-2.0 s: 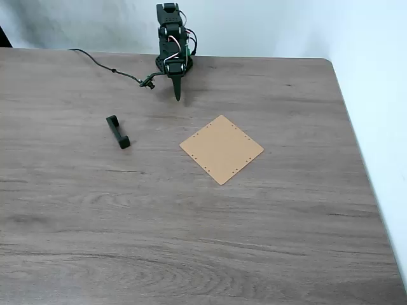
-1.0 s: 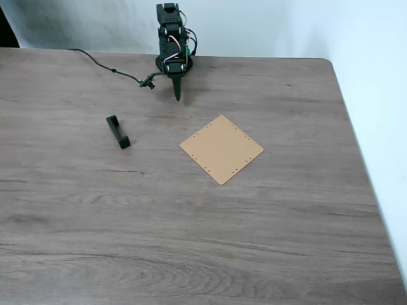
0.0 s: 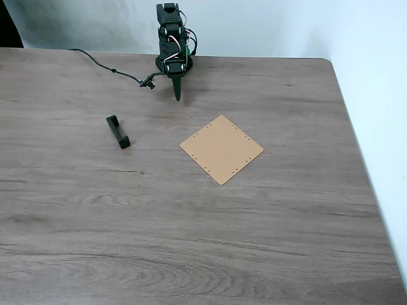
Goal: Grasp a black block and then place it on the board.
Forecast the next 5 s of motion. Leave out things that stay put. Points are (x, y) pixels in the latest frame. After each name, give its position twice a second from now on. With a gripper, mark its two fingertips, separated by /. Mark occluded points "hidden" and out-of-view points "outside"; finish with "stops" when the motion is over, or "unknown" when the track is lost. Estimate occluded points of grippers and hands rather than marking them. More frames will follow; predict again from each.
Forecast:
robot gripper: (177, 100)/(179, 100) (178, 100)/(179, 100) (168, 99)/(169, 99) (140, 96)/(143, 96) (117, 95)/(123, 99) (103, 100)/(116, 107) (95, 106)/(113, 114) (95, 114)/(116, 120) (99, 121)/(121, 125) (100, 123)/(120, 129) (104, 125)/(119, 131)

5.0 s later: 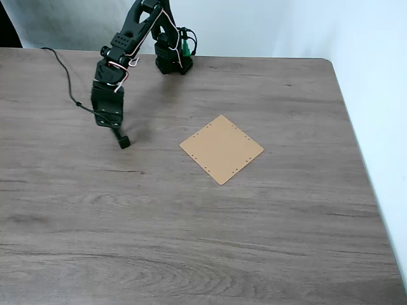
black handle-shaped block: (118, 132) (119, 134) (119, 135) (125, 135) (158, 132) (191, 129) (208, 131) (211, 137) (212, 141) (215, 143) (218, 145)
robot gripper: (104, 125)/(119, 131) (108, 128)/(121, 132) (113, 131)/(123, 134) (124, 133)/(131, 134) (157, 129)/(163, 131) (190, 126)/(196, 127) (207, 127)/(212, 128) (210, 133)/(215, 134) (212, 137)/(217, 138) (213, 133)/(223, 134) (215, 128)/(230, 128)

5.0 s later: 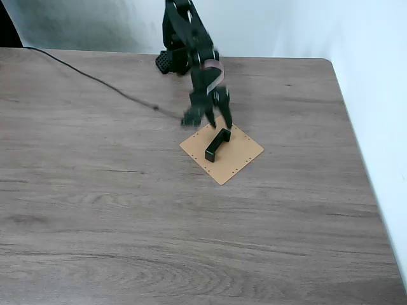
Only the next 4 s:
robot gripper: (215, 128)/(230, 128) (191, 104)/(193, 104) (177, 98)/(179, 98) (177, 100)/(178, 100) stops

